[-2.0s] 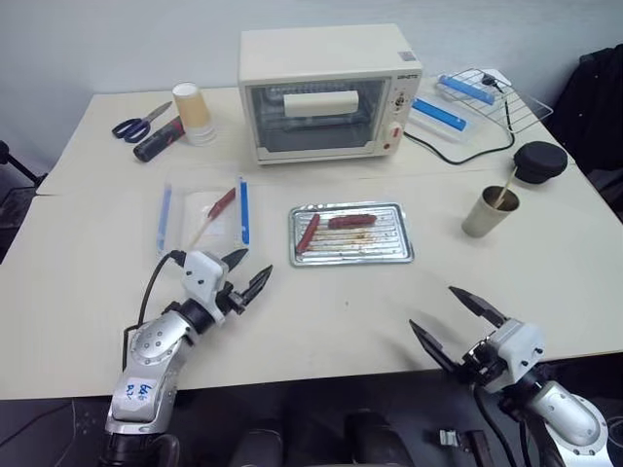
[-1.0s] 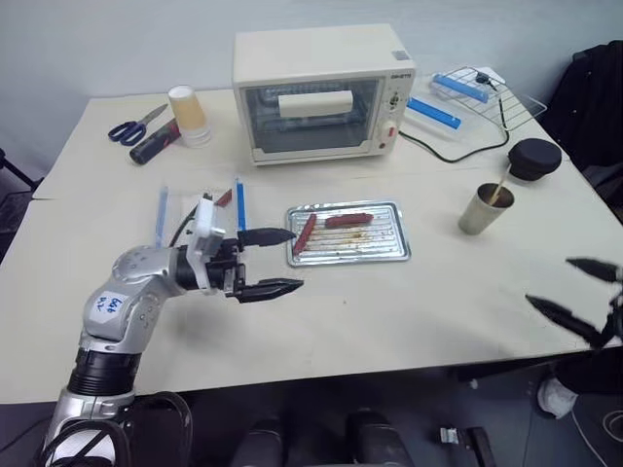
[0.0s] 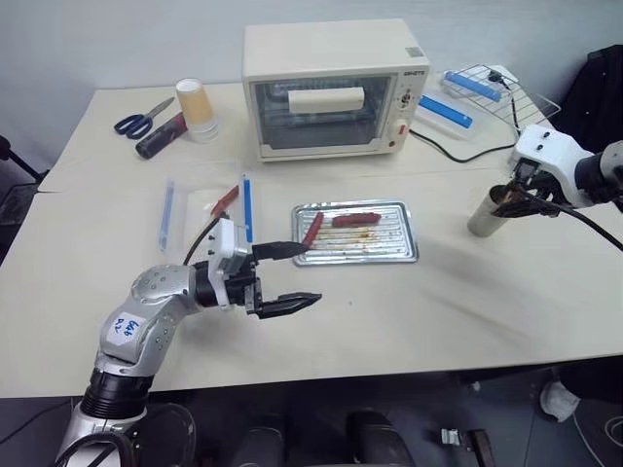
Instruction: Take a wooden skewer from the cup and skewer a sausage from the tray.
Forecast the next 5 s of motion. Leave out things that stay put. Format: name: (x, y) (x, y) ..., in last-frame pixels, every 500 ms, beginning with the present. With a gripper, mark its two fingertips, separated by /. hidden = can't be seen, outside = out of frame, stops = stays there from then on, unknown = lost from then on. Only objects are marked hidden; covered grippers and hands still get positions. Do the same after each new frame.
wooden skewer: (500, 200) (502, 198) (492, 190) (421, 209) (351, 227) (340, 231) (343, 227) (319, 219) (219, 251) (235, 243) (237, 243)
red sausage: (355, 220) (355, 220) (353, 220) (352, 219) (351, 219) (351, 219) (352, 219) (353, 219) (350, 220) (350, 220) (340, 220)
left gripper: (310, 248)/(323, 296) (308, 247)/(322, 293) (307, 243)/(323, 290) (323, 234)/(338, 278) (338, 225)/(352, 266) (349, 232)/(353, 245) (348, 233)/(350, 239) (312, 228)/(317, 234) (226, 253)/(231, 257) (240, 246)/(245, 250) (241, 245)/(246, 250)
right gripper: (491, 213)/(504, 197) (503, 196)/(506, 190) (510, 165)/(511, 159) (444, 186)/(445, 180) (379, 208)/(380, 202) (370, 213)/(371, 207) (373, 218)/(375, 212) (385, 250)/(391, 236) (414, 298)/(432, 264) (359, 242)/(374, 209) (342, 242)/(354, 212)

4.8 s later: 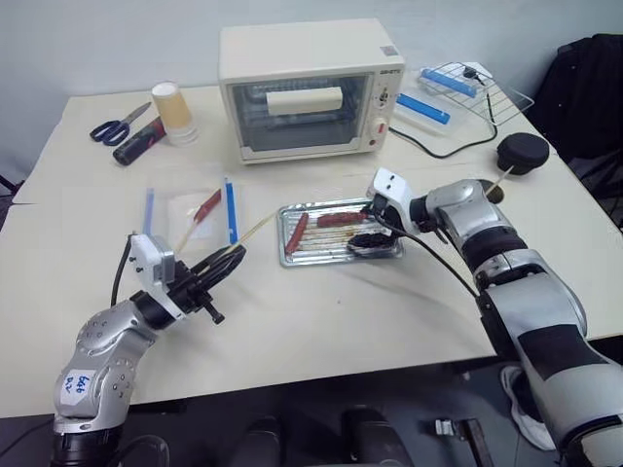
wooden skewer: (237, 243) (237, 242) (238, 242) (238, 242) (241, 242) (249, 252) (260, 278) (276, 289) (295, 290) (296, 286) (297, 285)
red sausage: (341, 219) (338, 222) (336, 223) (336, 224) (337, 228) (348, 236) (375, 253) (383, 265) (379, 274) stops
left gripper: (241, 245)/(246, 250) (240, 244)/(245, 249) (242, 245)/(247, 249) (243, 245)/(248, 249) (245, 244)/(250, 248) (254, 253)/(259, 258) (270, 277)/(274, 283) (283, 287)/(287, 294) (295, 289)/(299, 297) stops
right gripper: (348, 242)/(360, 210) (334, 241)/(346, 214) (333, 236)/(342, 217) (334, 232)/(339, 220) (335, 235)/(341, 223) (347, 243)/(352, 230) (376, 258)/(379, 247) (387, 270)/(389, 259) (384, 279)/(386, 268) stops

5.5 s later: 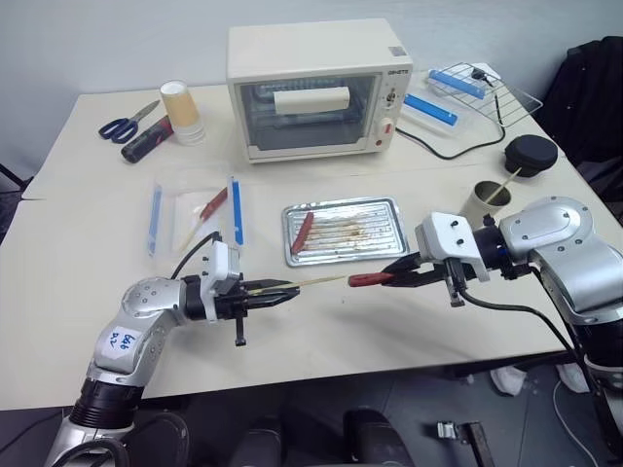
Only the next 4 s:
wooden skewer: (297, 284) (298, 285) (298, 287) (307, 290) (321, 287) (313, 284) (240, 235) (190, 197) (192, 220)
red sausage: (376, 279) (376, 278) (375, 278) (368, 283) (361, 283) (345, 278) (265, 218) (202, 176) (198, 205)
left gripper: (296, 283)/(301, 292) (296, 284)/(301, 293) (297, 286)/(301, 295) (305, 289)/(309, 298) (318, 285)/(323, 295) (312, 281)/(317, 290) (242, 235)/(248, 241) (189, 192)/(200, 194) (188, 190)/(216, 191)
right gripper: (381, 284)/(382, 272) (381, 283)/(383, 271) (380, 283)/(382, 271) (373, 287)/(375, 276) (365, 287)/(367, 276) (375, 301)/(372, 275) (399, 279)/(408, 232) (405, 245)/(432, 190) (400, 253)/(427, 194)

